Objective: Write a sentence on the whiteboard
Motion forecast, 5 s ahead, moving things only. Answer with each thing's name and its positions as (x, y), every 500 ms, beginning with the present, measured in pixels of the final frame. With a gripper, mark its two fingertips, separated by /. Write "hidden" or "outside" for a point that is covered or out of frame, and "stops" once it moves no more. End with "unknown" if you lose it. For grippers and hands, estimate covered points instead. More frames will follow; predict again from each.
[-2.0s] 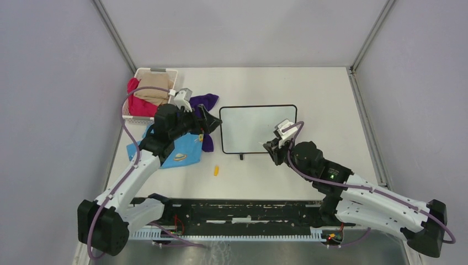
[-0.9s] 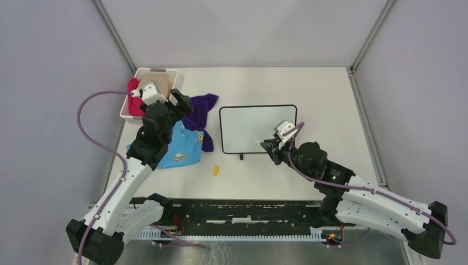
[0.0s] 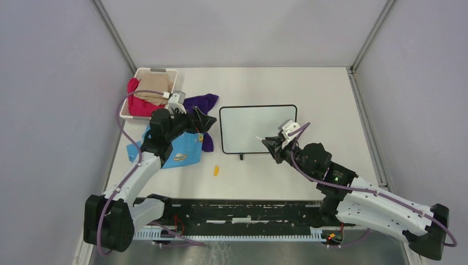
white marker with orange tip: (265, 142) (261, 141) (257, 141) (250, 137) (240, 131) (239, 128) (237, 125) stops
robot's left gripper: (201, 117)/(215, 118) (202, 115)/(215, 114) (218, 122)/(225, 124) (223, 125)/(227, 127) stops
robot's right gripper: (263, 140)/(264, 139) (258, 138)/(259, 137) (255, 137)/(256, 136) (249, 133)/(250, 132) (237, 125)/(238, 124) (236, 123)/(238, 122) (235, 119)/(236, 118) (236, 117)/(237, 116) (236, 117)/(238, 116) stops

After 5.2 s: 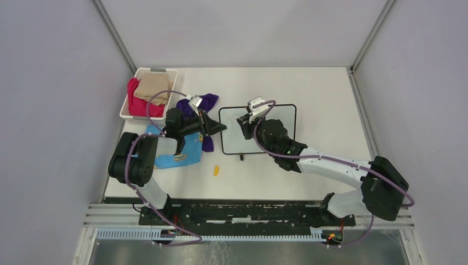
white marker with orange tip: (241, 123) (241, 124) (241, 127) (241, 130) (243, 127) (253, 125) (255, 124) (256, 124) (256, 124) (254, 125) (250, 129)
robot's left gripper: (224, 126)/(226, 127) (225, 126)/(226, 127) (225, 126)/(226, 127) (225, 127)/(226, 127) (224, 126)/(227, 127) (216, 123)/(223, 125) (180, 102)/(195, 97) (195, 114)/(209, 111) (207, 117)/(219, 119) (220, 133)/(227, 136) (225, 138)/(228, 141)
robot's right gripper: (239, 118)/(241, 117) (239, 118)/(241, 118) (240, 124)/(242, 123) (237, 128)/(239, 127) (242, 121)/(243, 120) (252, 122)/(253, 121) (255, 121)/(256, 120) (255, 122)/(256, 121) (255, 122)/(256, 121) (254, 123)/(255, 122) (249, 127)/(250, 126)

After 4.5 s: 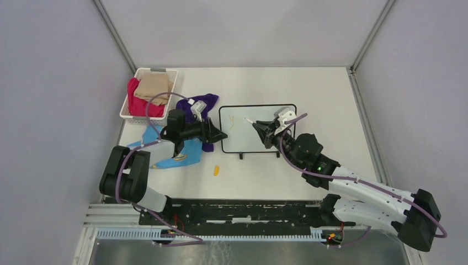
white marker with orange tip: (254, 125) (251, 129) (249, 131) (249, 130) (246, 126) (244, 125) (244, 126) stops
robot's left gripper: (219, 132)/(227, 136) (224, 138)/(228, 141) (226, 140)/(228, 141) (227, 141)/(228, 141) (228, 142)/(229, 142) (227, 138)/(229, 140) (230, 133)/(231, 134) stops
robot's right gripper: (254, 123)/(255, 122) (249, 127)/(251, 126) (245, 129)/(247, 128) (246, 126)/(248, 125) (243, 122)/(245, 121) stops

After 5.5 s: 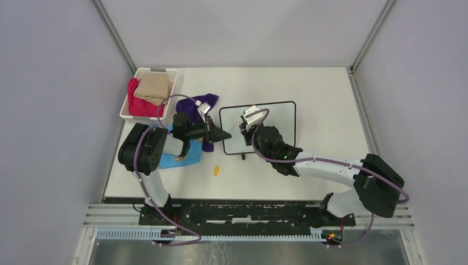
white marker with orange tip: (244, 129) (245, 129) (245, 127) (244, 126) (244, 128) (248, 125) (249, 124) (250, 125) (252, 128) (256, 127) (256, 123)
robot's right gripper: (242, 124)/(243, 123) (244, 123)/(245, 123) (244, 121)/(245, 120) (242, 121)/(243, 120) (242, 124)/(243, 123) (247, 120)/(248, 119) (247, 119)/(249, 118) (247, 118)/(249, 117) (251, 123)/(252, 122) (255, 121)/(257, 121) (255, 116)/(256, 116)

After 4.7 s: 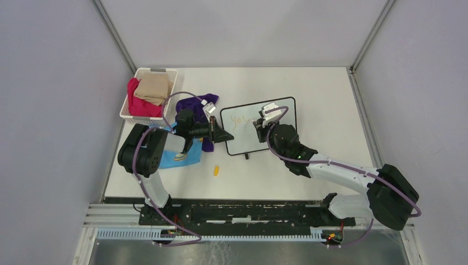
white marker with orange tip: (257, 126) (256, 121) (263, 121) (268, 121) (268, 120) (267, 120) (269, 124) (275, 124) (277, 122) (275, 119) (273, 120)
robot's right gripper: (255, 121)/(257, 120) (254, 115)/(256, 114) (263, 114)/(264, 114) (268, 116)/(269, 115) (269, 114)/(270, 114) (266, 114)/(267, 113) (267, 120)/(269, 120) (274, 119)/(275, 118) (276, 117)/(278, 116) (274, 114)/(275, 113) (271, 114)/(273, 114)

